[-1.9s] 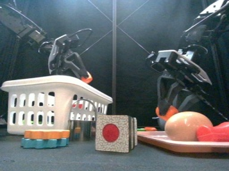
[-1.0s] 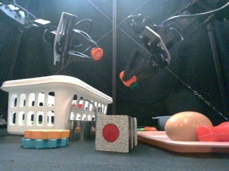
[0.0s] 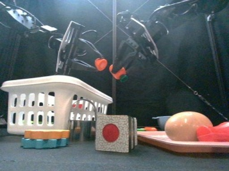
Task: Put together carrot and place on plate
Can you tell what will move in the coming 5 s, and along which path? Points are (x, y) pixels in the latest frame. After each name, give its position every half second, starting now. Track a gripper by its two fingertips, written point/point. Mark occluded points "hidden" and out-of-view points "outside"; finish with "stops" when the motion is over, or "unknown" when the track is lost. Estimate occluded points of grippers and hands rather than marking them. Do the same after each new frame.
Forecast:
orange toy carrot tip half: (101, 64) (100, 69) (101, 70) (101, 69) (100, 68) (98, 68) (98, 69) (98, 70) (98, 71) (100, 72) (101, 74)
toy carrot half with green stem: (118, 72) (116, 75) (115, 77) (114, 77) (115, 78) (115, 78) (114, 78) (112, 78) (111, 78) (110, 80) (110, 80)
left gripper: (103, 58)/(97, 69) (103, 63)/(96, 74) (104, 64)/(97, 76) (104, 64)/(98, 76) (104, 63)/(98, 75) (103, 63)/(97, 75) (103, 64)/(96, 77) (103, 66)/(97, 78) (103, 66)/(97, 78) (102, 67)/(96, 79) (102, 68)/(96, 79)
right gripper: (114, 72)/(123, 74) (112, 76)/(121, 75) (111, 78)/(119, 76) (111, 79)/(118, 77) (113, 80)/(119, 77) (113, 80)/(119, 77) (112, 81)/(117, 77) (111, 82)/(115, 77) (110, 82)/(114, 77) (109, 83)/(114, 78) (108, 84)/(113, 79)

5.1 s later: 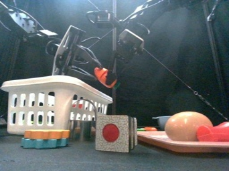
orange toy carrot tip half: (101, 74) (102, 74) (104, 76) (109, 76) (124, 51) (135, 28) (138, 53) (150, 76) (161, 99) (163, 104) (160, 115)
toy carrot half with green stem: (109, 80) (111, 81) (113, 83) (119, 82) (131, 59) (140, 37) (145, 61) (159, 81) (173, 102) (176, 106) (173, 114)
left gripper: (102, 68)/(96, 79) (102, 68)/(96, 79) (100, 67)/(95, 78) (96, 59)/(92, 71) (89, 43)/(89, 57) (97, 27)/(101, 45) (106, 39)/(103, 50) (91, 40)/(87, 54) (76, 41)/(71, 58) (70, 43)/(66, 63) (67, 54)/(63, 69)
right gripper: (108, 84)/(113, 79) (109, 85)/(114, 80) (112, 87)/(116, 81) (117, 86)/(121, 81) (130, 57)/(135, 62) (138, 29)/(141, 45) (143, 56)/(142, 68) (157, 81)/(157, 85) (172, 105)/(171, 102) (176, 112)/(175, 106) (173, 109)/(169, 105)

